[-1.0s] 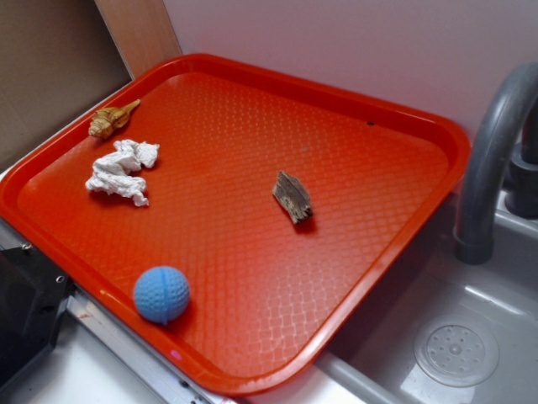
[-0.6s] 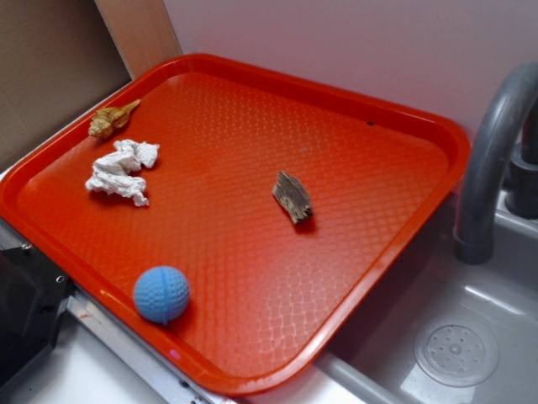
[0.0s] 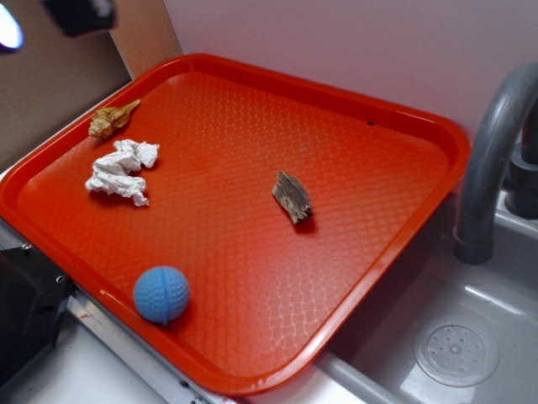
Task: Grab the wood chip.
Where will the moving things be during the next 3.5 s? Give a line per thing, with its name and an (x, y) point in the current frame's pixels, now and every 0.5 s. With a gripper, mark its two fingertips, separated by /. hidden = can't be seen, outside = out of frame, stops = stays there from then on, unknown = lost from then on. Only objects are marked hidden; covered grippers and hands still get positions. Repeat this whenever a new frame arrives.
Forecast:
brown wood chip: (292, 197) (292, 197) (292, 197) (315, 203) (281, 167) (230, 121) (178, 75) (110, 20)
robot's right gripper: (34, 48)/(108, 33) (186, 127)/(264, 103) (271, 187)/(347, 174) (306, 220)/(381, 213) (324, 233)/(372, 230) (305, 227)/(348, 227) (222, 86)/(261, 91) (137, 2)/(173, 6)

